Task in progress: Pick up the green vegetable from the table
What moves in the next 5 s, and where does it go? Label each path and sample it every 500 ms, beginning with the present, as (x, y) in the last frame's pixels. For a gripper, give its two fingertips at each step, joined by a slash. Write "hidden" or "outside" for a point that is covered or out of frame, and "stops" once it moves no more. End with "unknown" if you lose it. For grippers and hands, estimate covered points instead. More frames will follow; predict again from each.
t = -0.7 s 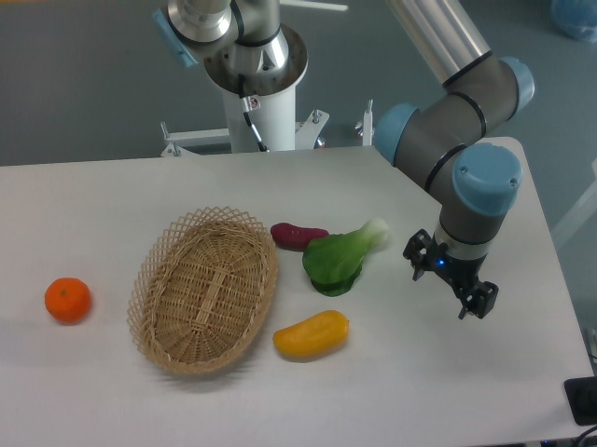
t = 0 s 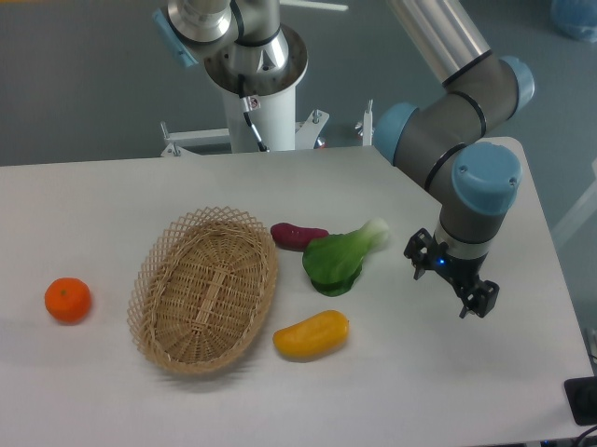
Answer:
green bok choy: (342, 257) (342, 257) (342, 257) (342, 257) (342, 257) (342, 257) (344, 258) (350, 261) (357, 263) (389, 284) (414, 304)
gripper: (464, 311)/(422, 276) (459, 308)/(416, 274) (424, 281)/(384, 248) (378, 245)/(344, 212) (366, 242)/(335, 209) (378, 248)/(346, 216) (369, 246)/(338, 214) (360, 239)/(350, 229) (375, 242)/(369, 236) (415, 260)/(406, 254) (443, 280)/(434, 273)

